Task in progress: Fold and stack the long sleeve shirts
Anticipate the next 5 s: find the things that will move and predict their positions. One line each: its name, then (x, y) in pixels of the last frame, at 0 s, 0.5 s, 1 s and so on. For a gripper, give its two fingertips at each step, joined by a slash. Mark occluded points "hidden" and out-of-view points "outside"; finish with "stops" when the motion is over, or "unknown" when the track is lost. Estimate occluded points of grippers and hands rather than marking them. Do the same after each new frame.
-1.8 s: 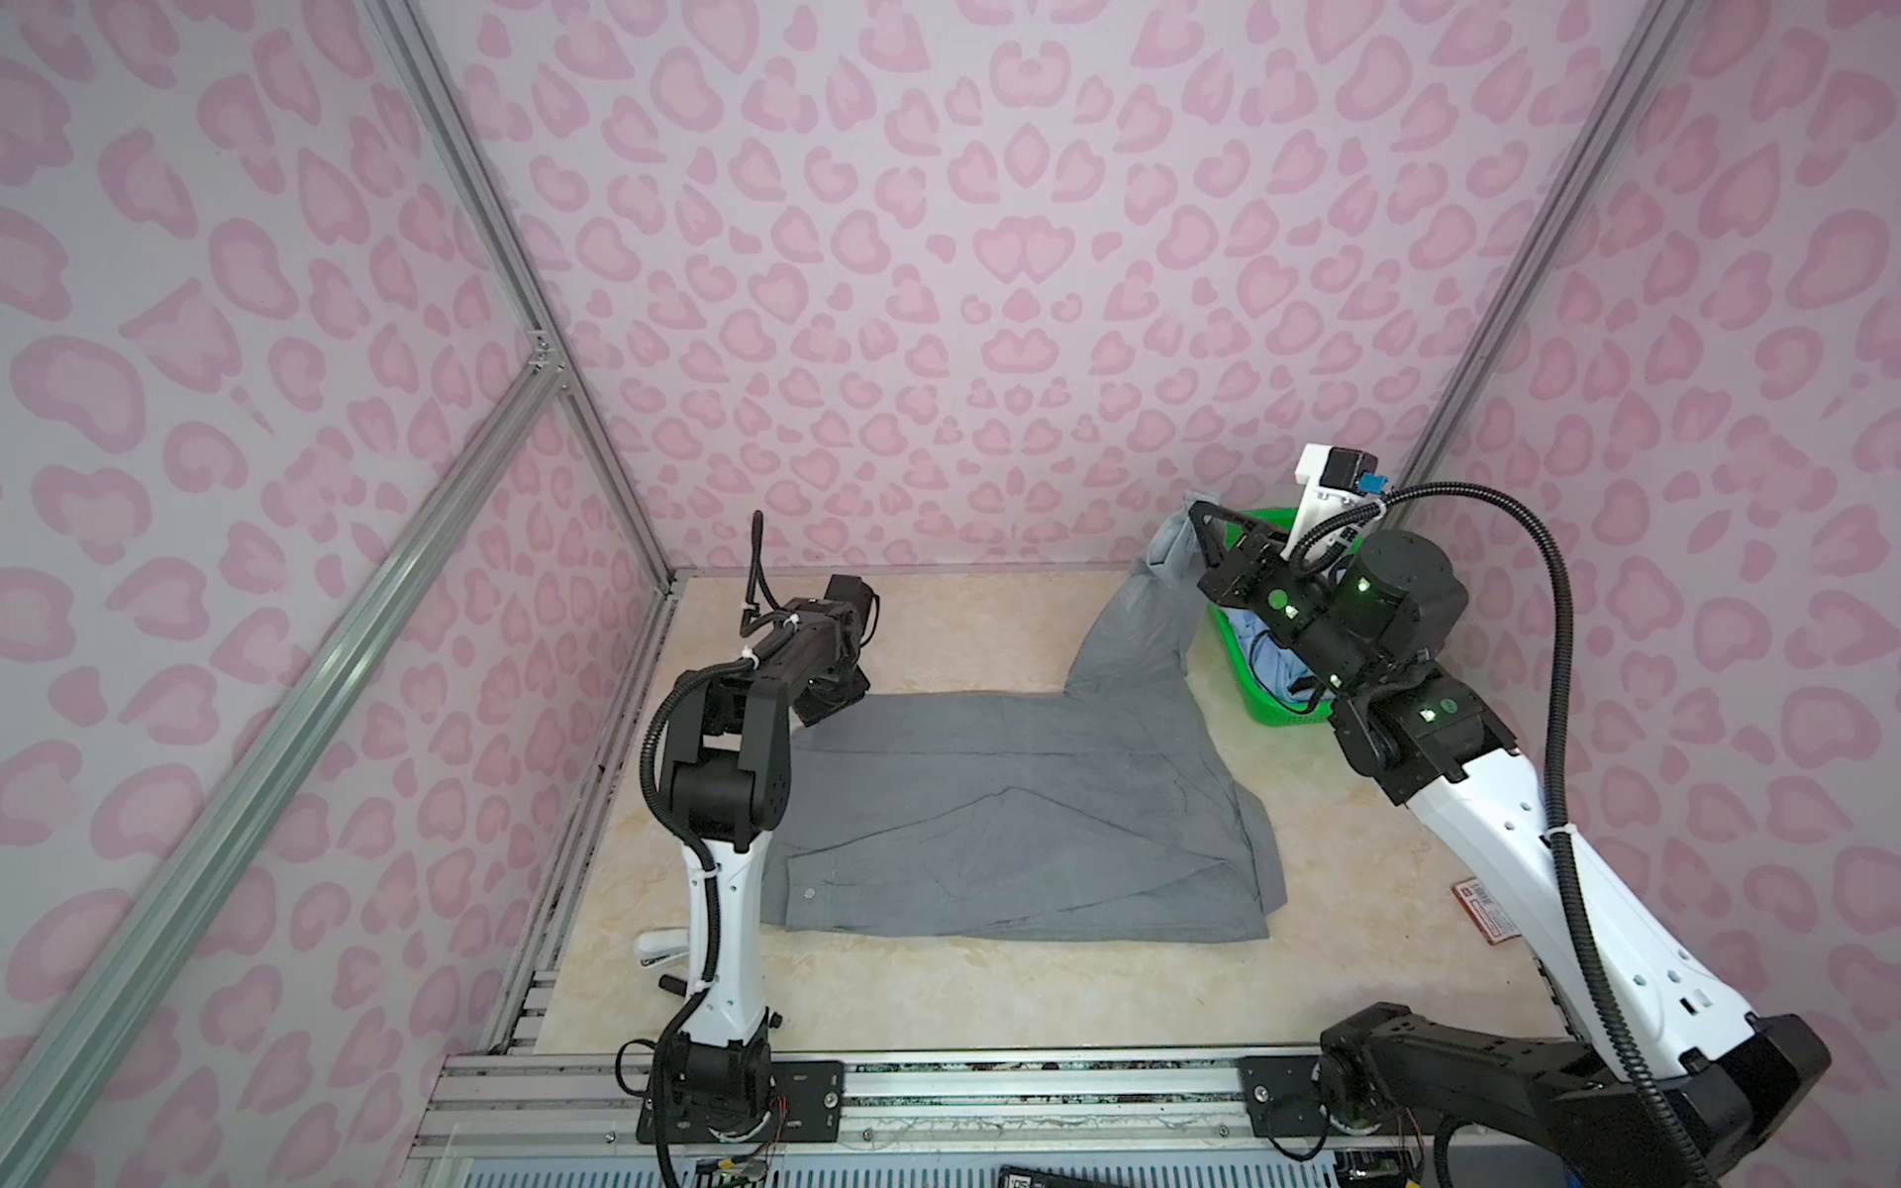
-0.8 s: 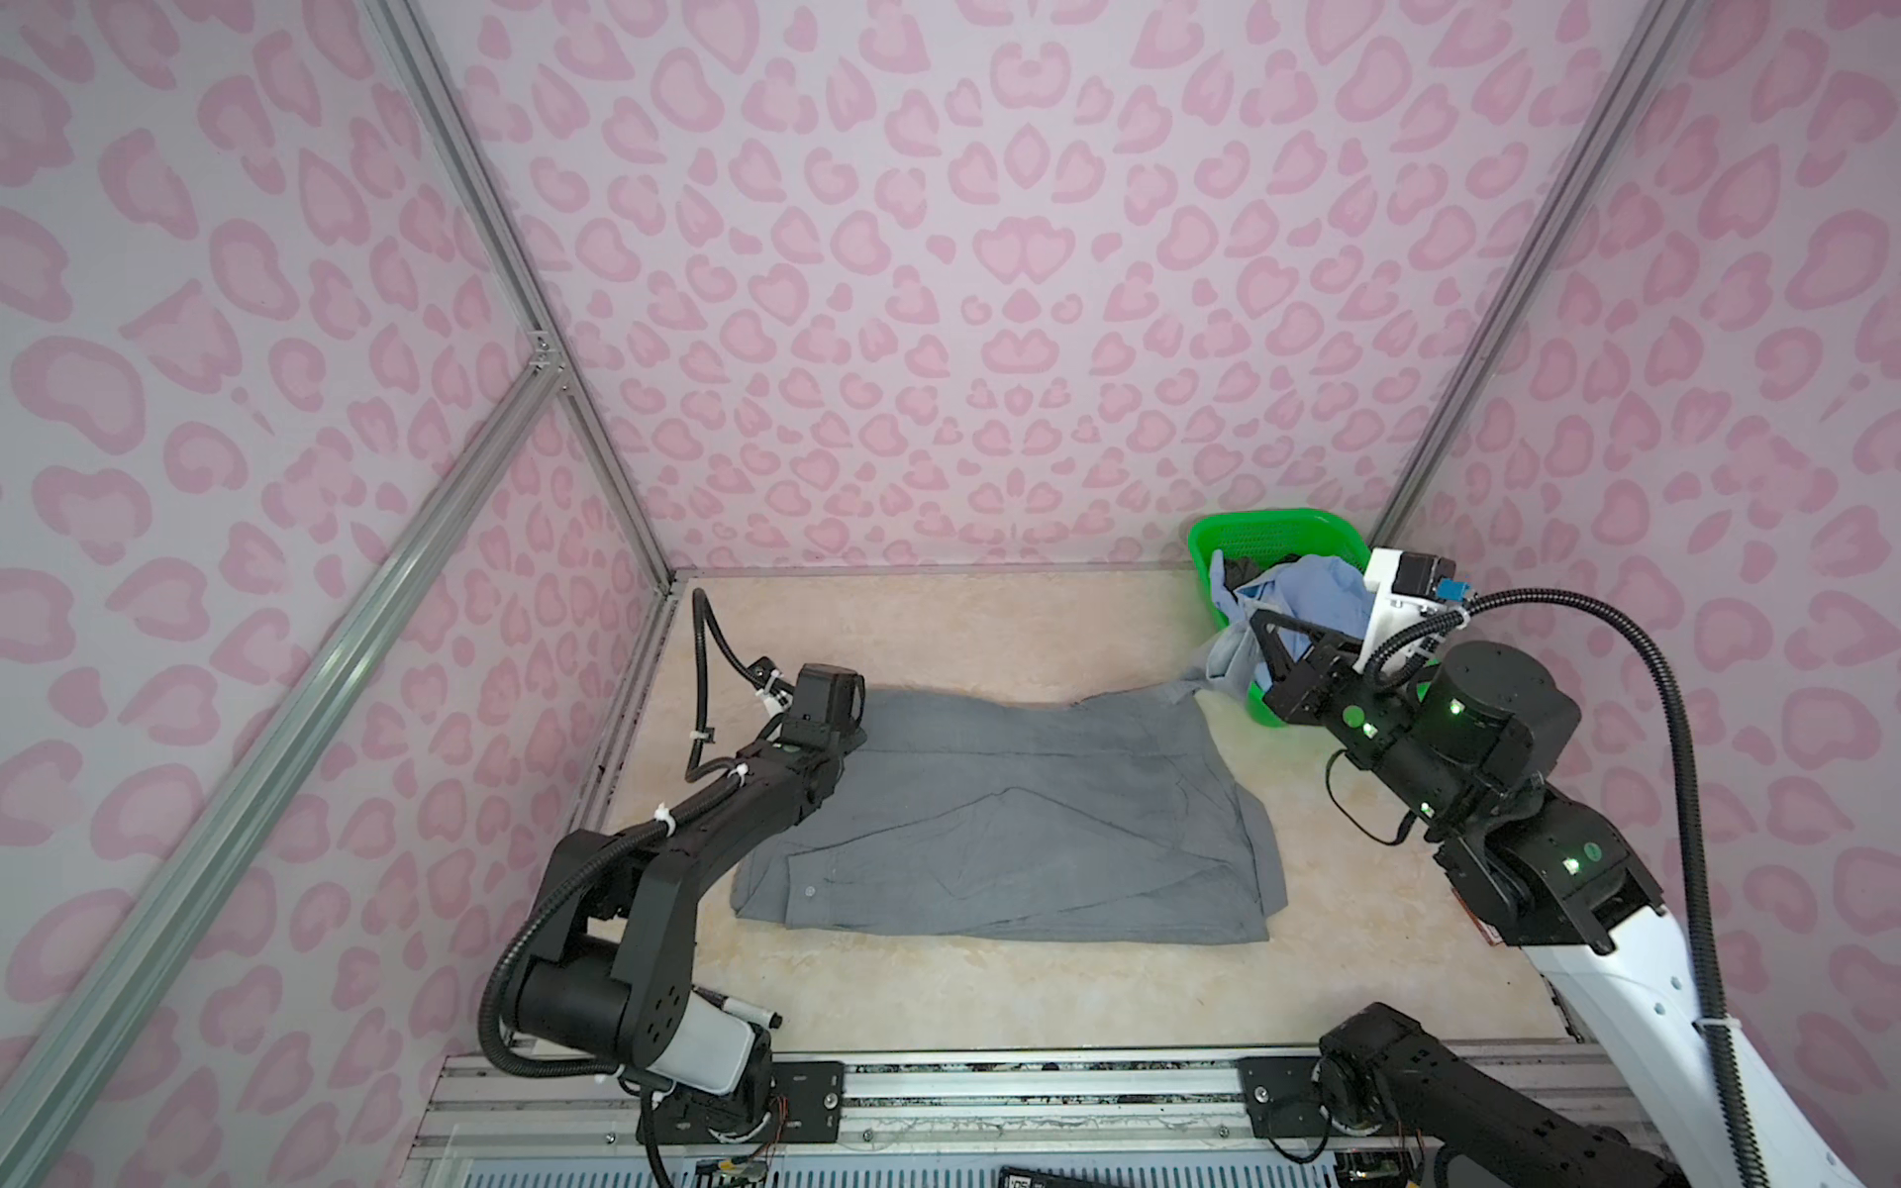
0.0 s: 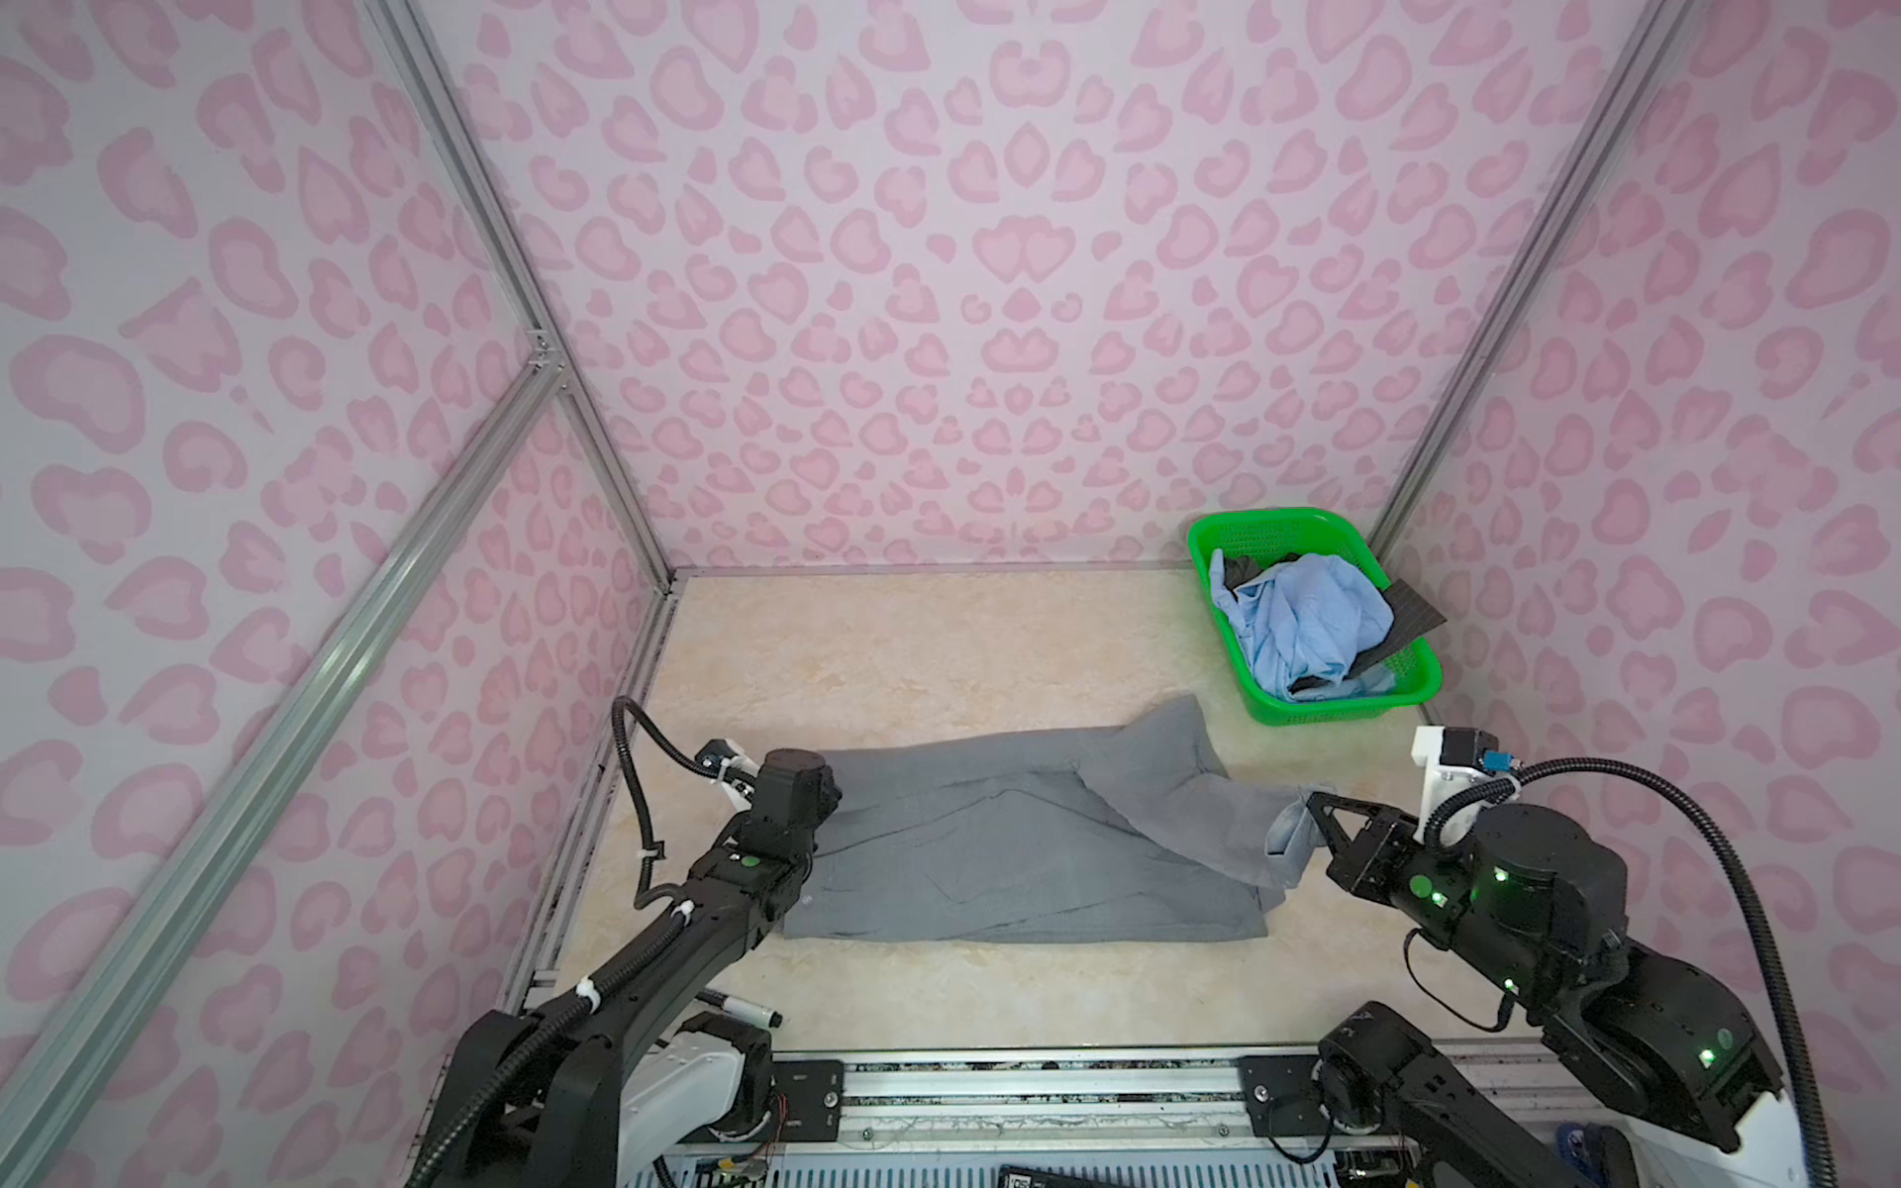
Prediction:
robot's left gripper: (770, 805)/(809, 766) (772, 812)/(809, 774) (787, 811)/(817, 782) (797, 792)/(829, 763) (806, 765)/(844, 732) (827, 761)/(869, 730) (858, 744)/(902, 719) (912, 758)/(956, 740) (922, 773)/(965, 756) stops
robot's right gripper: (1312, 798)/(1312, 798) (1338, 784)/(1338, 784) (1340, 857)/(1340, 857) (1377, 845)/(1377, 845) (1333, 865)/(1333, 865) (1229, 897)/(1229, 897) (1170, 848)/(1241, 870) (1169, 752)/(1217, 774) (1174, 761)/(1202, 774) (1193, 772)/(1194, 772) (1210, 844)/(1210, 844)

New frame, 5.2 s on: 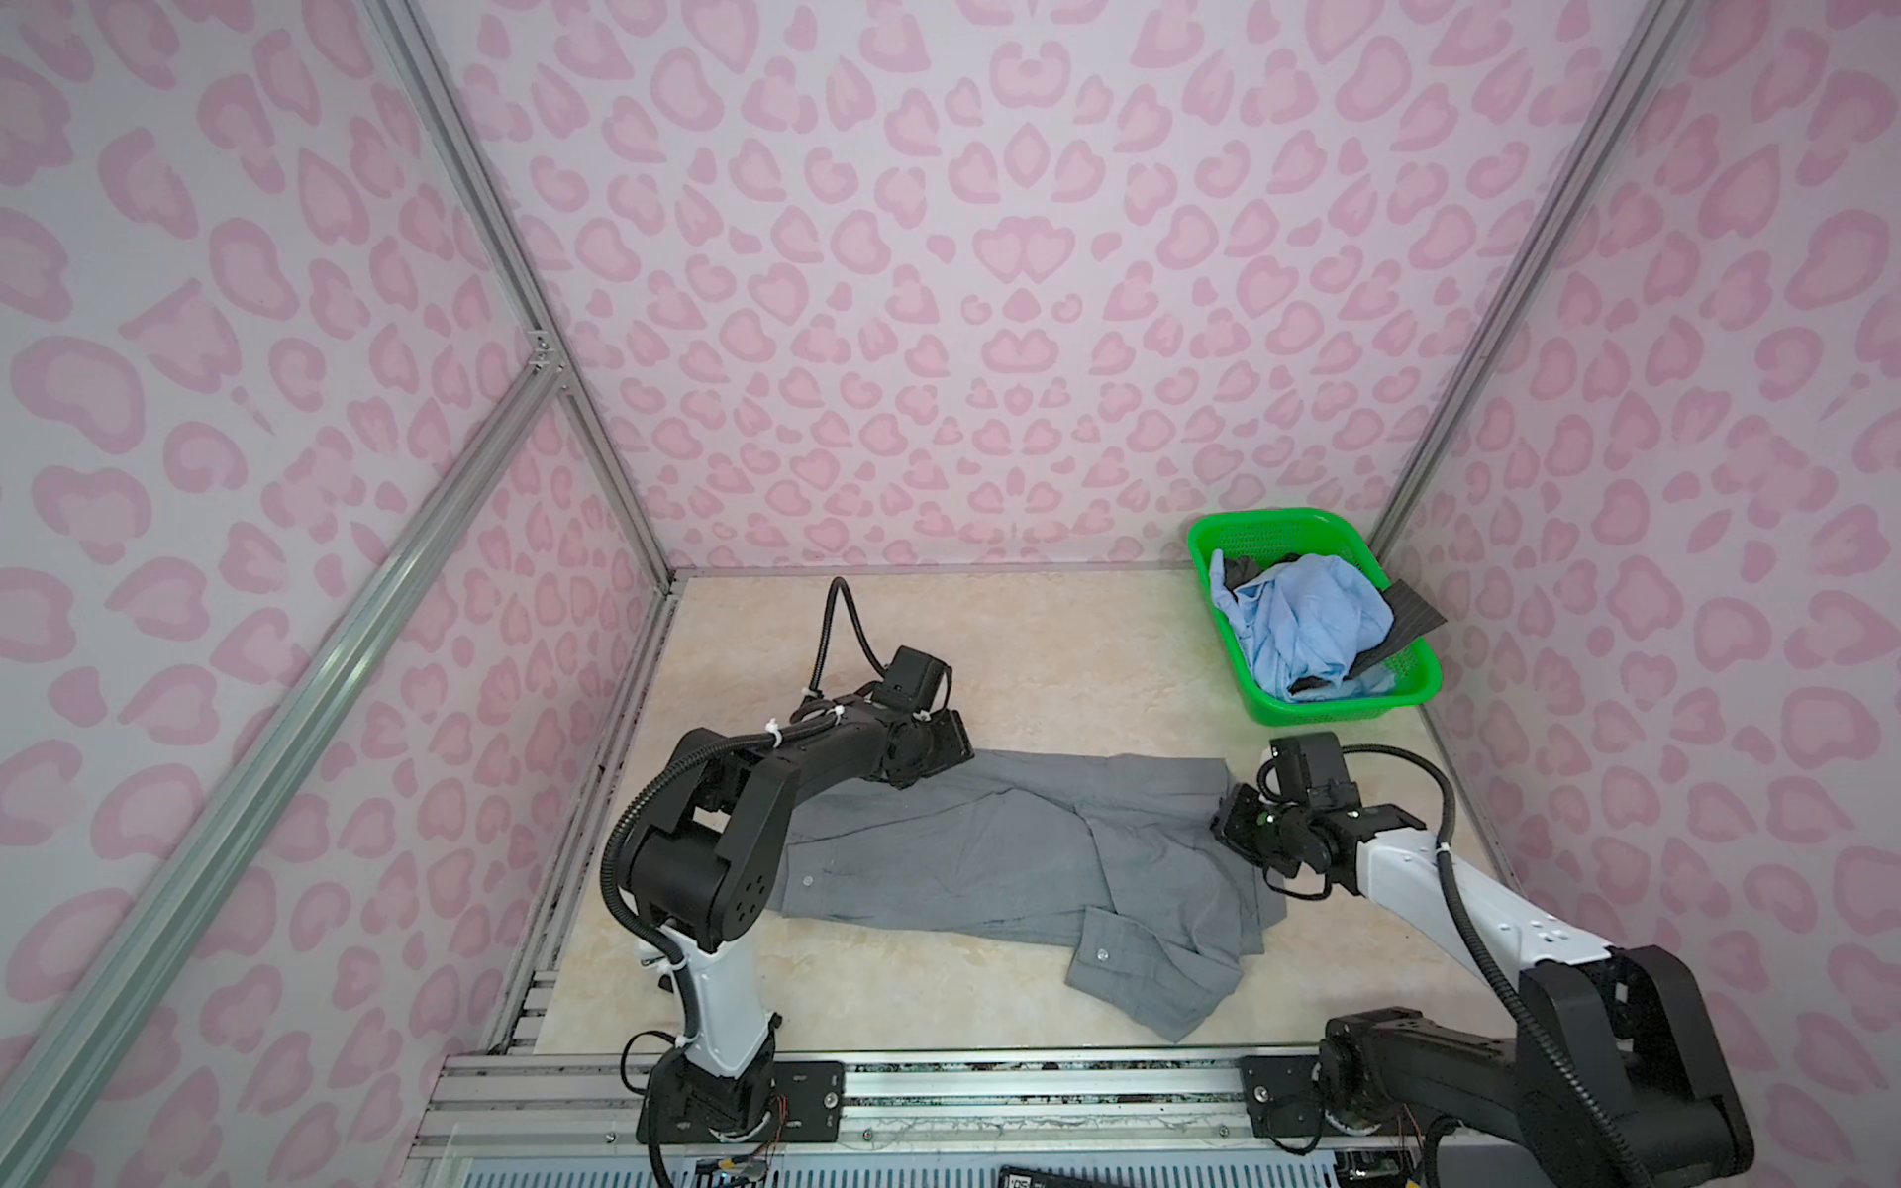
gray long sleeve shirt: (1019, 852) (1015, 850) (1011, 823) (1013, 796) stops
robot's left gripper: (926, 767)/(967, 748) (921, 766)/(961, 747) (914, 751)/(954, 730) (903, 687)/(958, 661) (824, 725)/(899, 702) (762, 771)/(845, 752) (744, 764)/(828, 743) (684, 767)/(772, 732) stops
robot's right gripper: (1212, 825)/(1219, 830) (1176, 751)/(1188, 757) (1152, 747)/(1159, 752) (1135, 669)/(1167, 678) (1115, 822)/(1152, 806) (1134, 859)/(1154, 844) (1115, 803)/(1115, 803) (984, 702)/(984, 702) (890, 722)/(890, 722) (875, 756)/(875, 756) (869, 710)/(888, 701)

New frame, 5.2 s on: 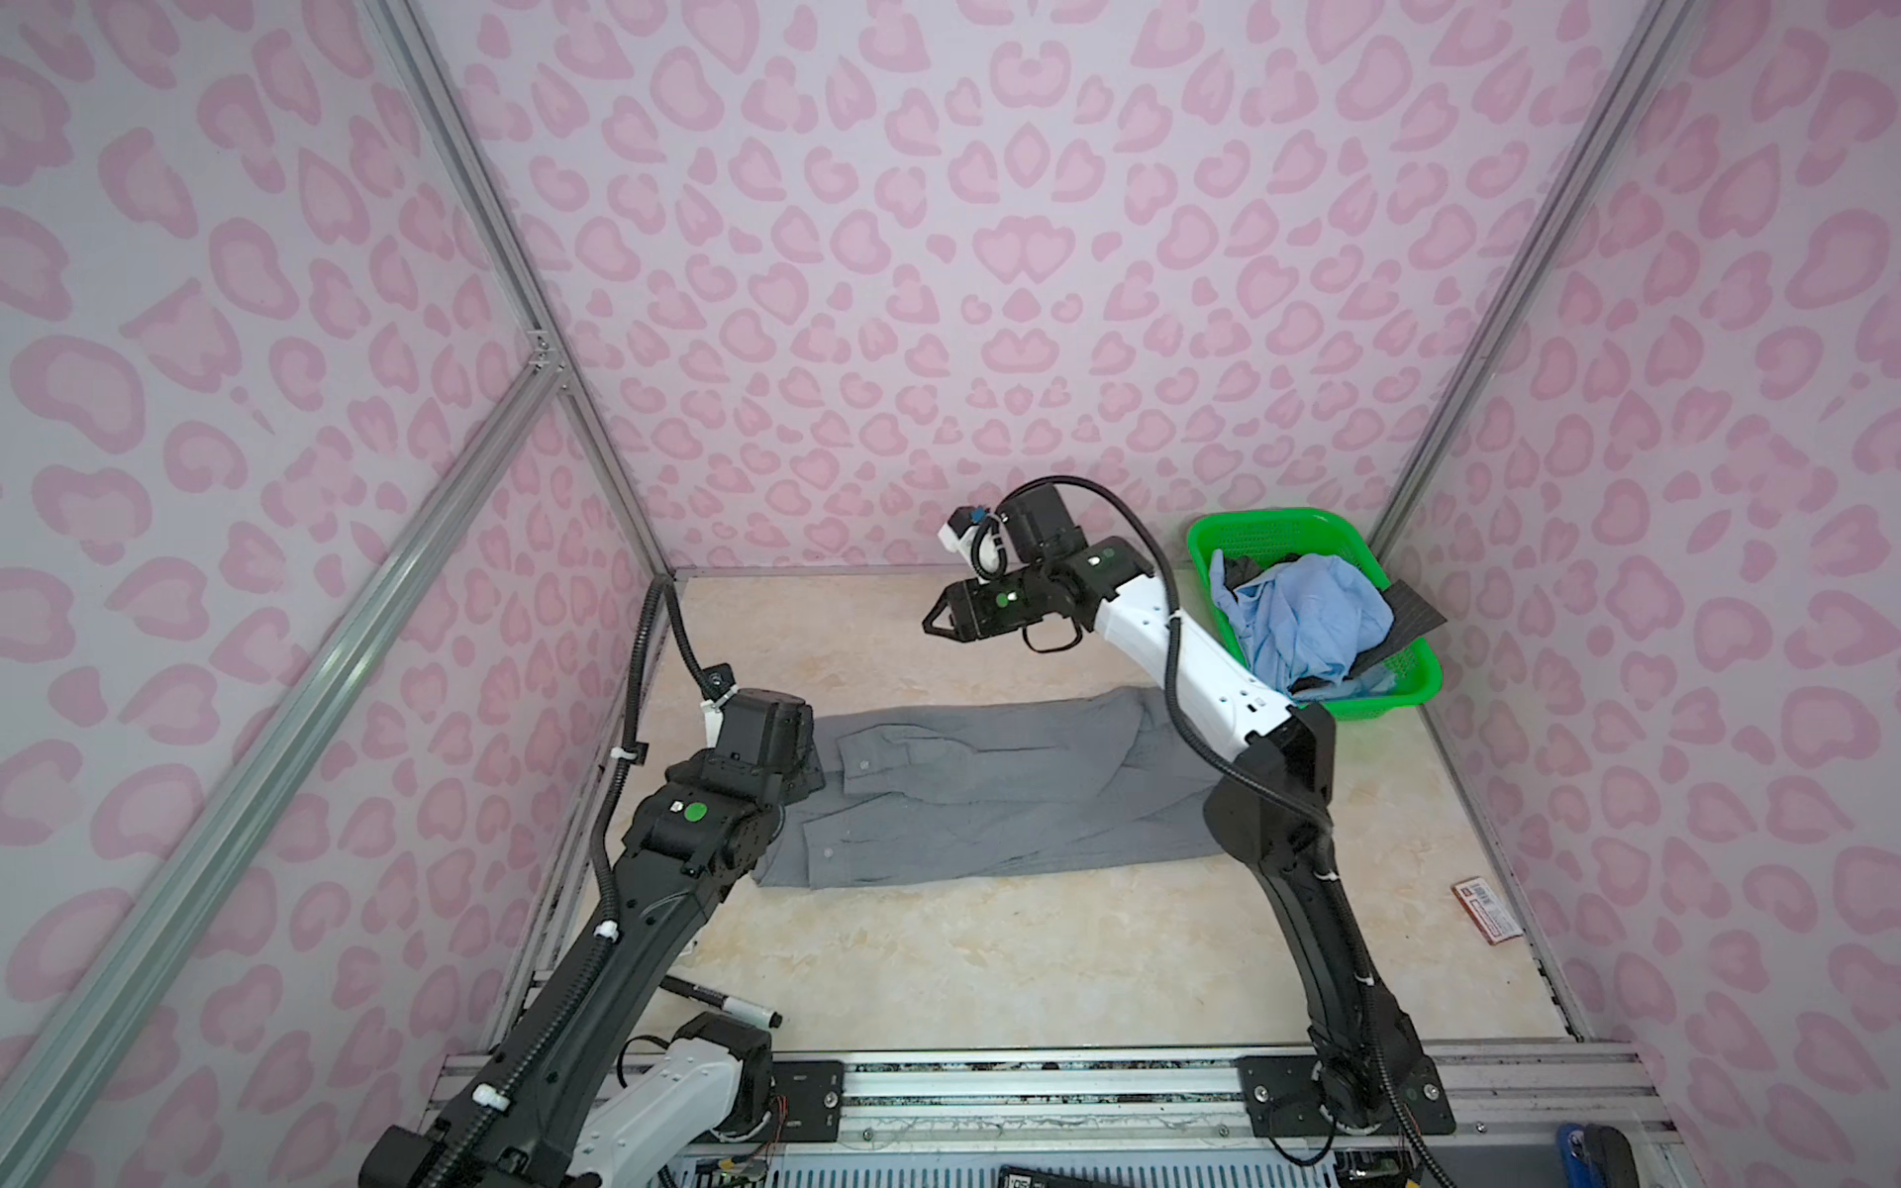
robot's left gripper: (707, 771)/(791, 745) (799, 757)/(872, 734) (798, 809)/(863, 778) (819, 868)/(886, 830) (817, 838)/(880, 788) (785, 862)/(843, 824) (831, 894)/(880, 863) (914, 941)/(969, 907) (862, 900)/(928, 858) (775, 826)/(840, 779) (802, 895)/(862, 855)
robot's right gripper: (922, 630)/(945, 625) (1093, 665)/(1114, 674) (1098, 686)/(1121, 695) (1002, 645)/(1024, 646) (977, 636)/(1001, 632) (1032, 756)/(1055, 761) (1056, 695)/(1076, 702) (977, 667)/(997, 665) (975, 668)/(997, 662) (966, 851)/(990, 849) (962, 864)/(983, 863)

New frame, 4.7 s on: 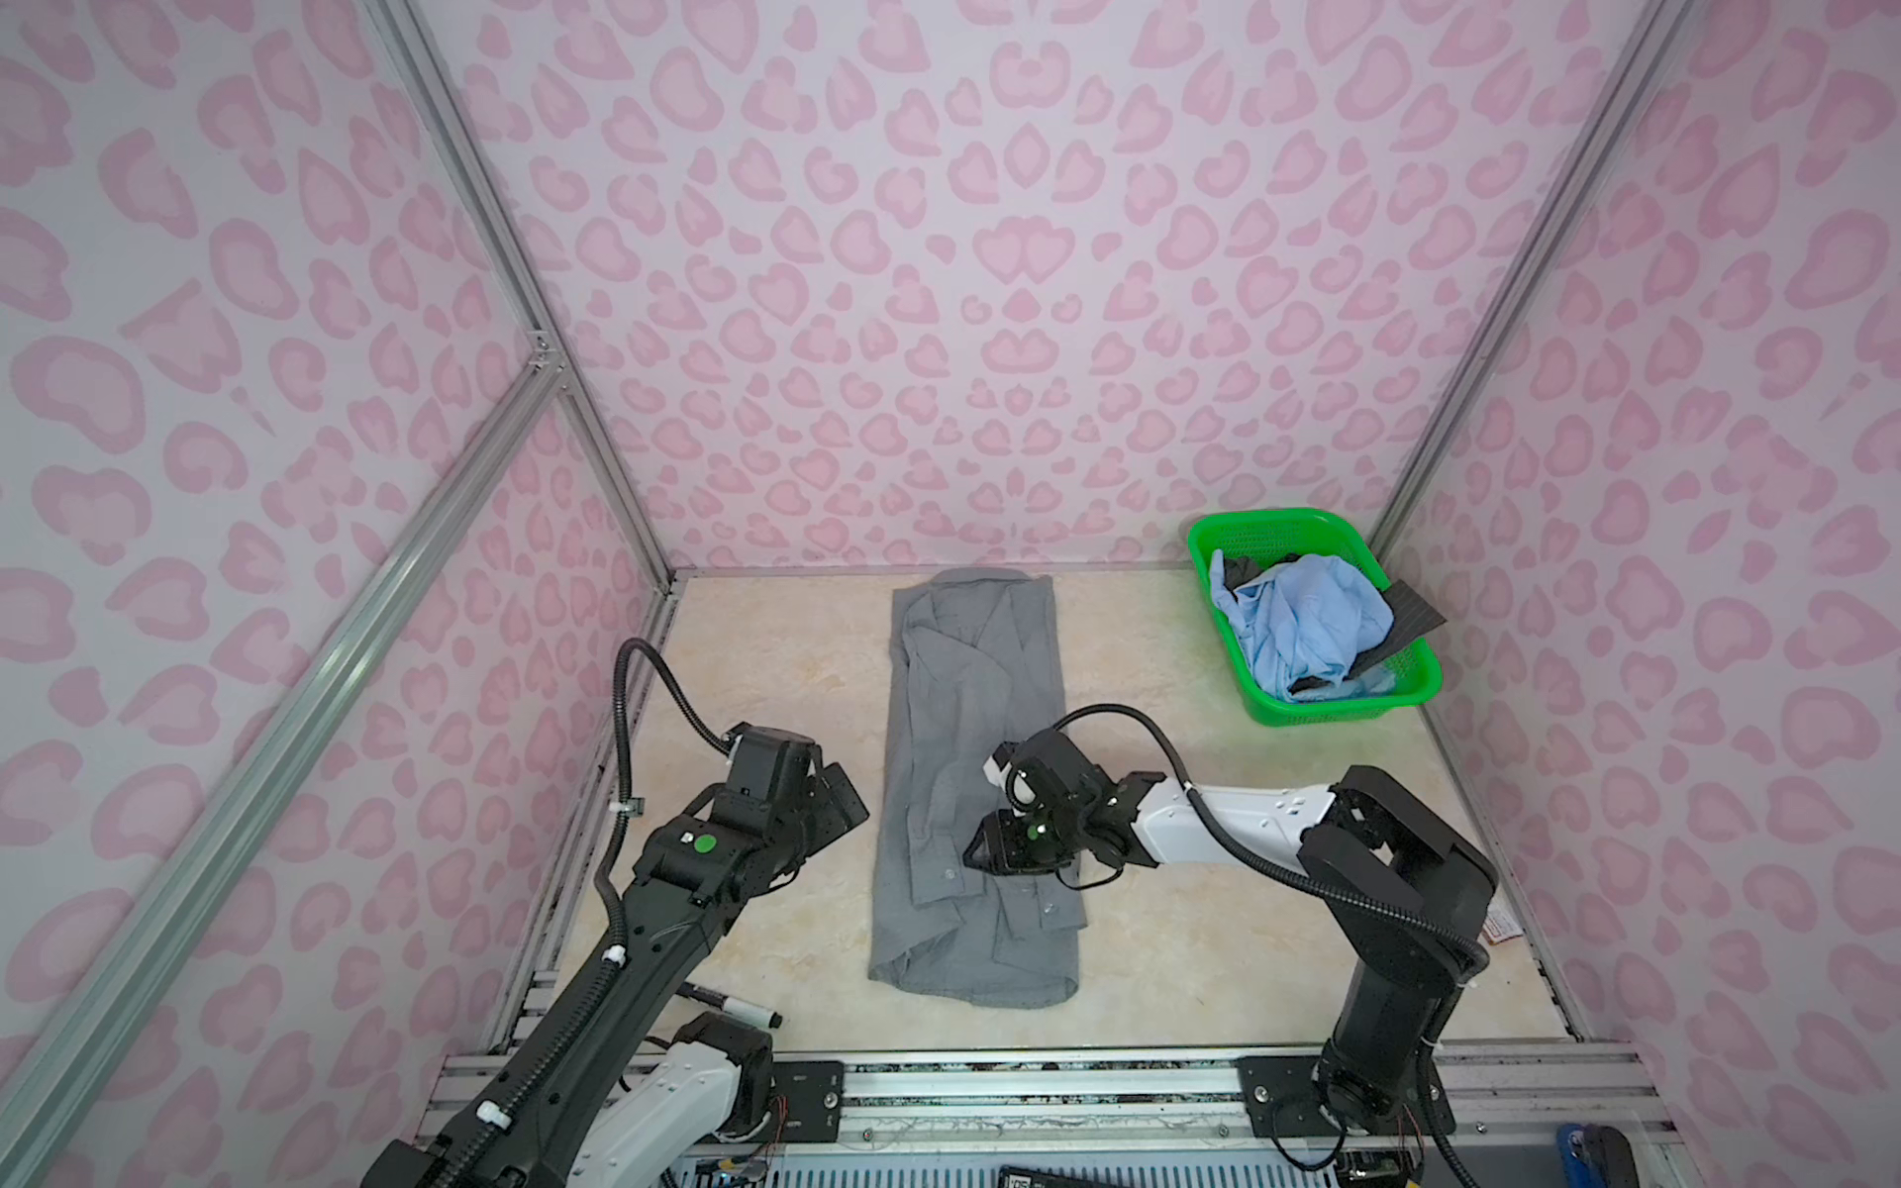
robot's left gripper: (789, 834)/(853, 791) (805, 919)/(863, 878) (811, 928)/(867, 888) (807, 903)/(864, 863) (808, 904)/(866, 865) (849, 925)/(910, 897) (871, 921)/(927, 898) (889, 920)/(934, 902) (874, 928)/(934, 906) (883, 914)/(933, 900) (917, 931)/(936, 925)
robot's right gripper: (965, 860)/(988, 859) (964, 870)/(985, 869) (960, 874)/(960, 874) (958, 905)/(958, 905) (970, 913)/(982, 914) (1053, 870)/(1092, 871) (1057, 906)/(1077, 907) (1037, 913)/(1037, 913) (1073, 897)/(1111, 904) (1033, 919)/(1062, 927) (1040, 927)/(1047, 929)

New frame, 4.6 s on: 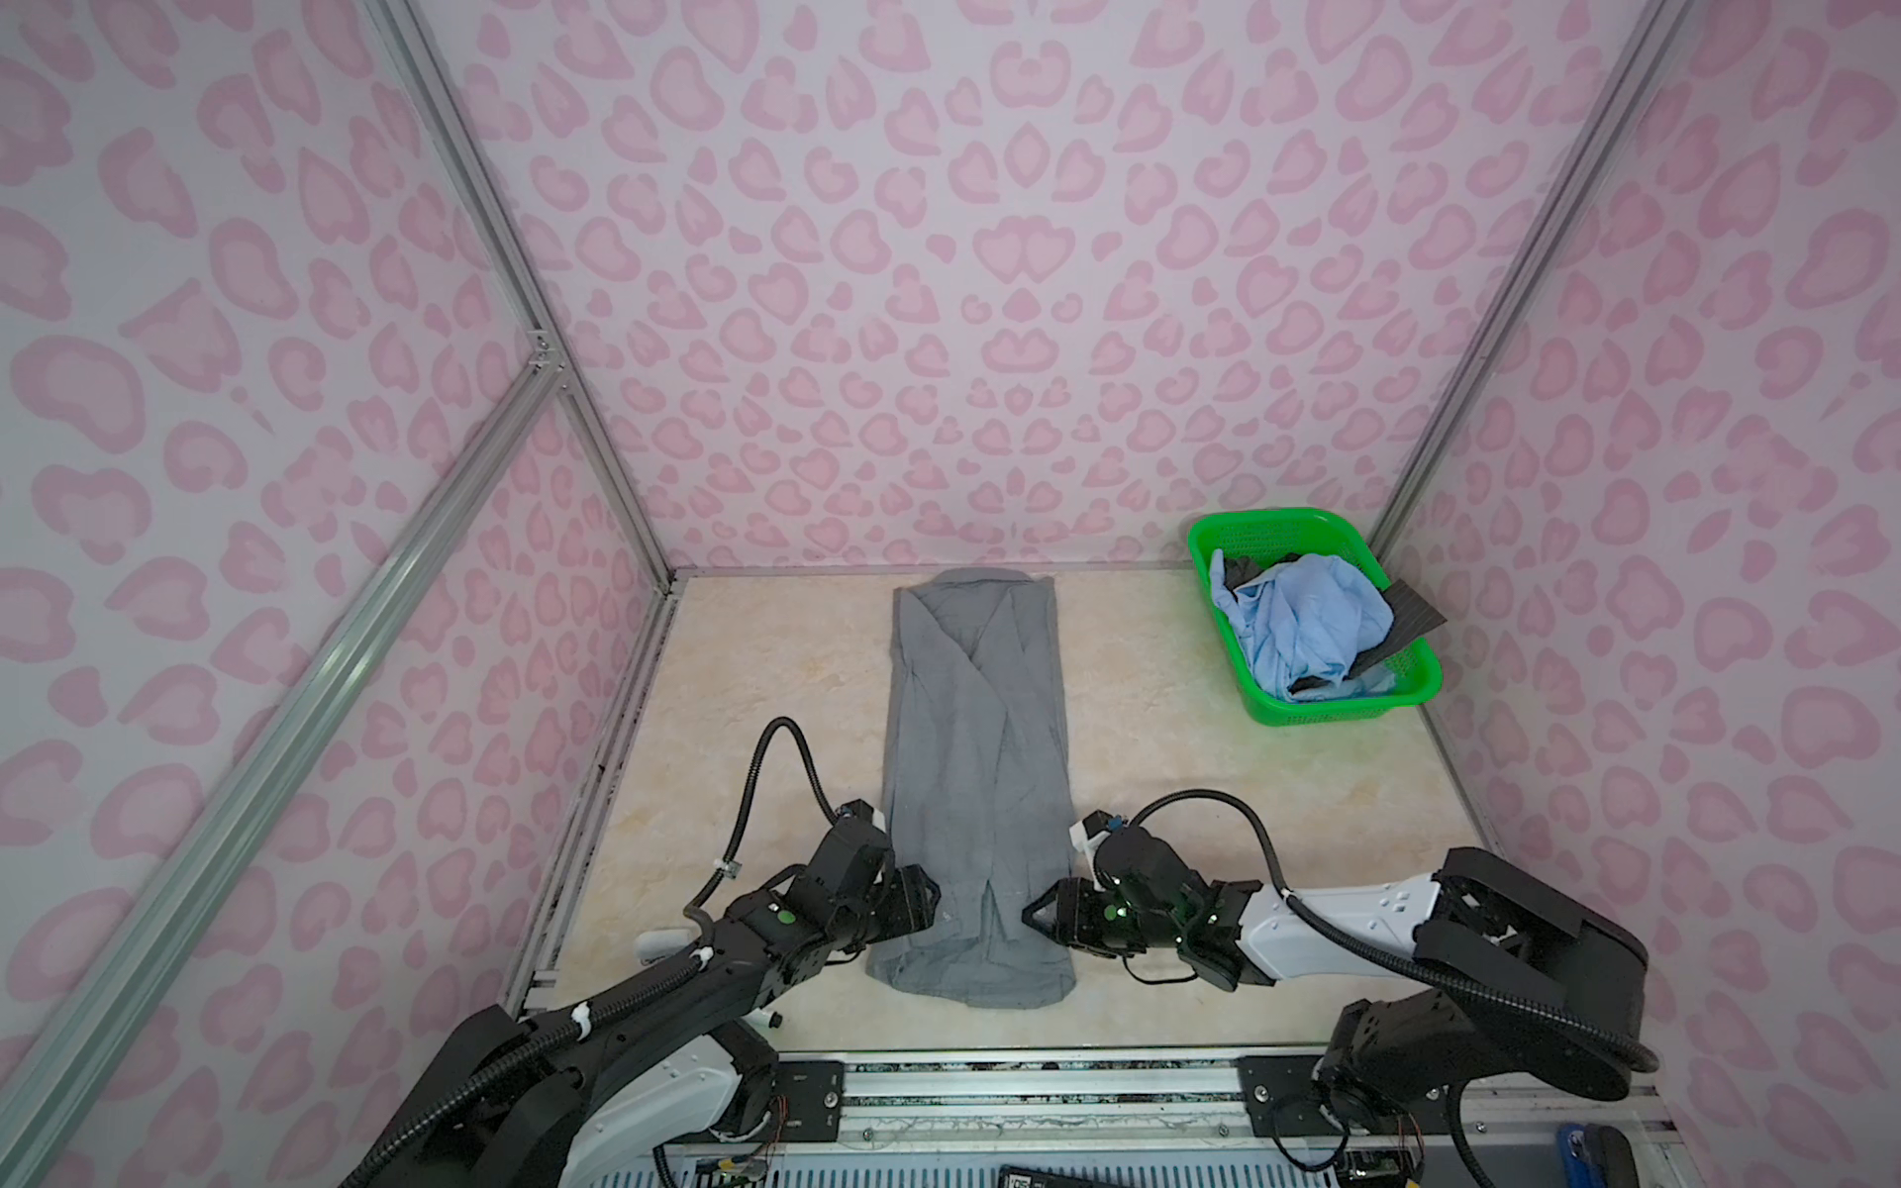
gray long sleeve shirt: (977, 793) (974, 793) (970, 793) (966, 784) (961, 763) (954, 749) stops
robot's left gripper: (890, 916)/(936, 904) (925, 933)/(929, 932) (923, 938)/(927, 936) (916, 863)/(919, 860) (905, 837)/(908, 834) (894, 823)/(897, 820) (886, 811)/(889, 808) (871, 821)/(896, 792) (846, 851)/(892, 798) (854, 886)/(899, 843) (880, 862)/(896, 849)
robot's right gripper: (1027, 920)/(1051, 928) (1046, 929)/(1046, 930) (1039, 907)/(1039, 907) (1037, 867)/(1037, 867) (1029, 834)/(1029, 834) (1017, 820)/(1017, 820) (1007, 805)/(1007, 805) (1004, 800)/(1012, 803) (1021, 803)/(1043, 810) (1020, 856)/(1043, 860) (1017, 844)/(1022, 844)

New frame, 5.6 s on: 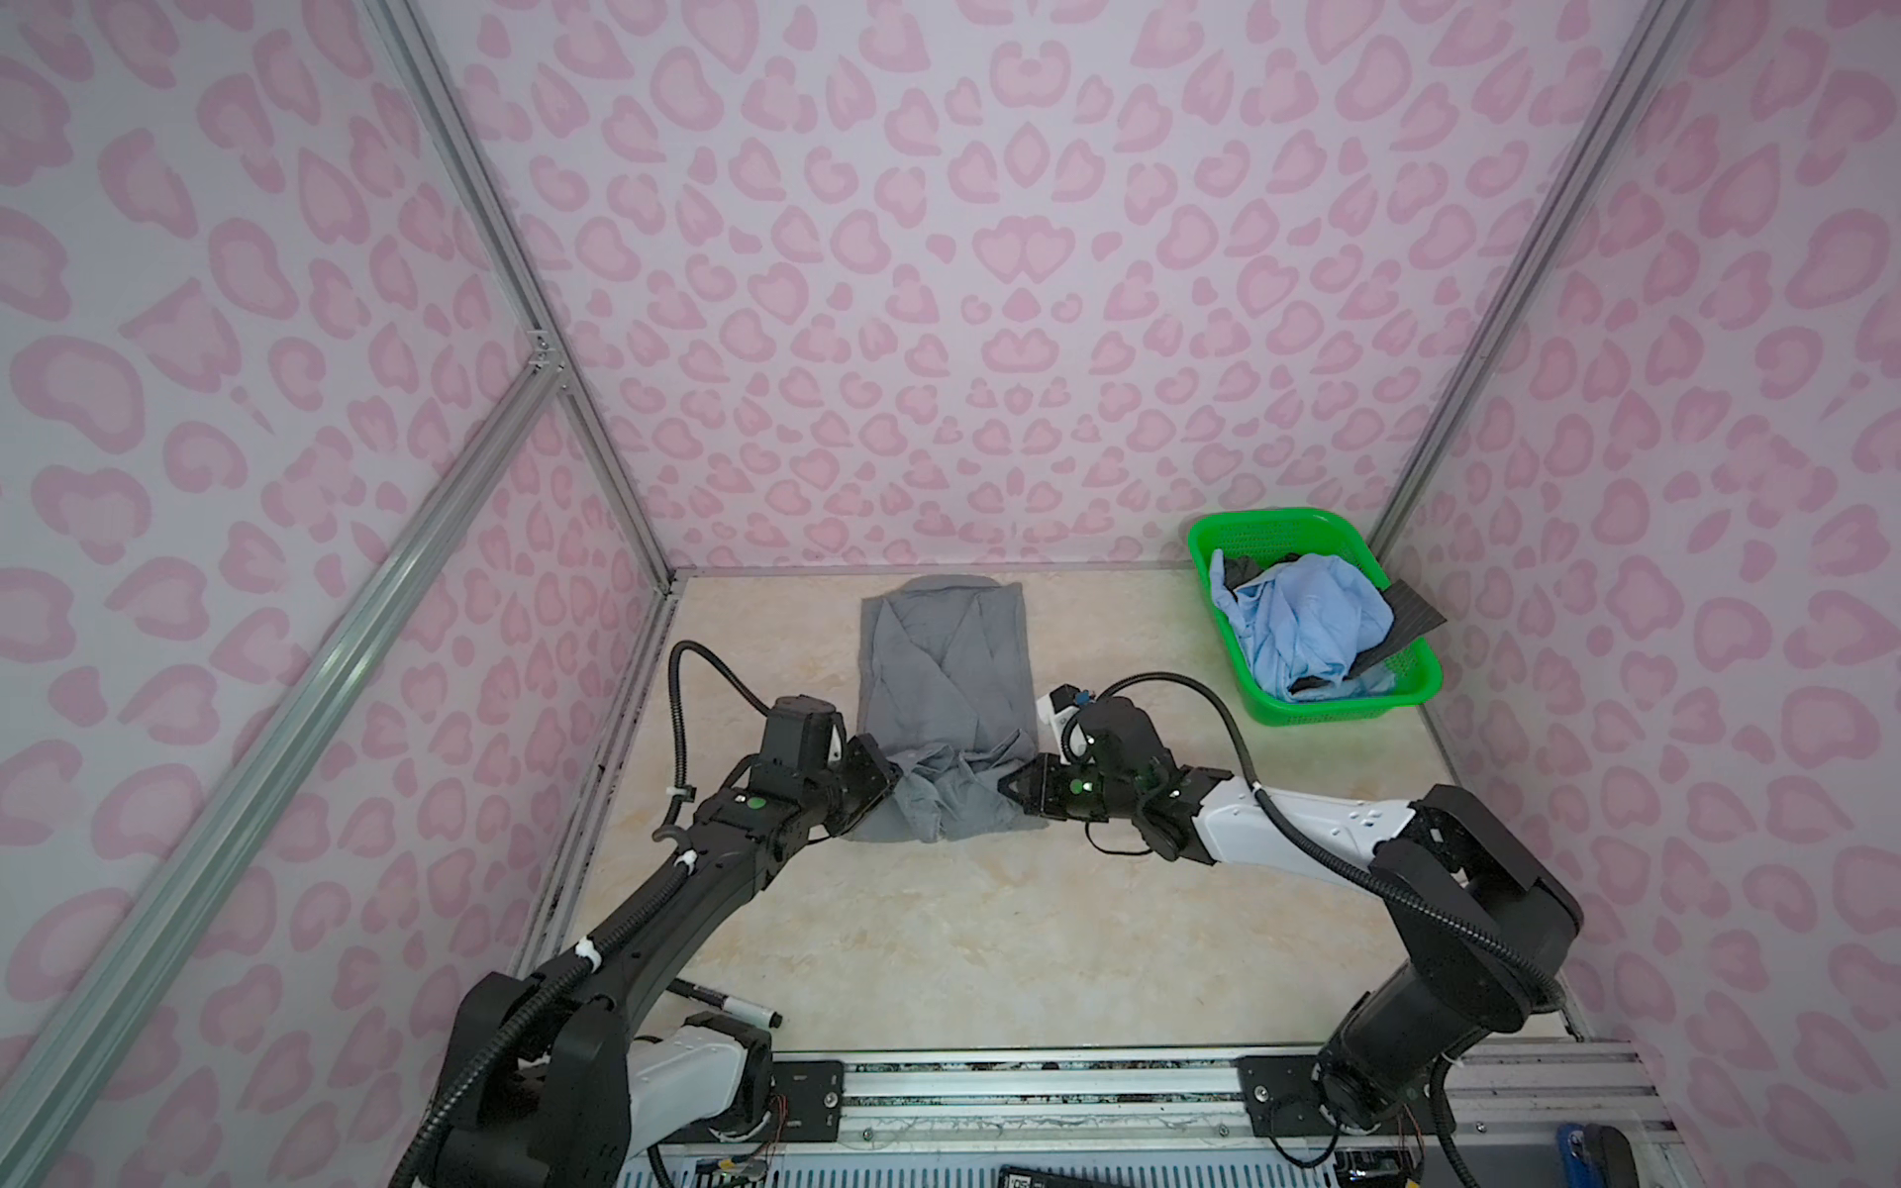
gray long sleeve shirt: (945, 713) (942, 710) (942, 710) (944, 708) (946, 705) (947, 704) (949, 710) (957, 757) (968, 829) stops
robot's left gripper: (898, 771)/(900, 770) (885, 735)/(910, 707) (862, 675)/(892, 640) (845, 744)/(872, 722) (862, 716)/(878, 705) (864, 704)/(894, 684) (872, 722)/(903, 703) (851, 674)/(908, 639) (805, 777)/(872, 738) (802, 888)/(868, 842) (804, 932)/(867, 885)
robot's right gripper: (1001, 785)/(1001, 785) (990, 727)/(993, 728) (997, 678)/(1012, 686) (940, 727)/(952, 727) (995, 712)/(1006, 715) (993, 719)/(1004, 721) (995, 726)/(1003, 729) (996, 815)/(1006, 821) (957, 770)/(980, 775) (909, 763)/(925, 760) (899, 772)/(909, 772)

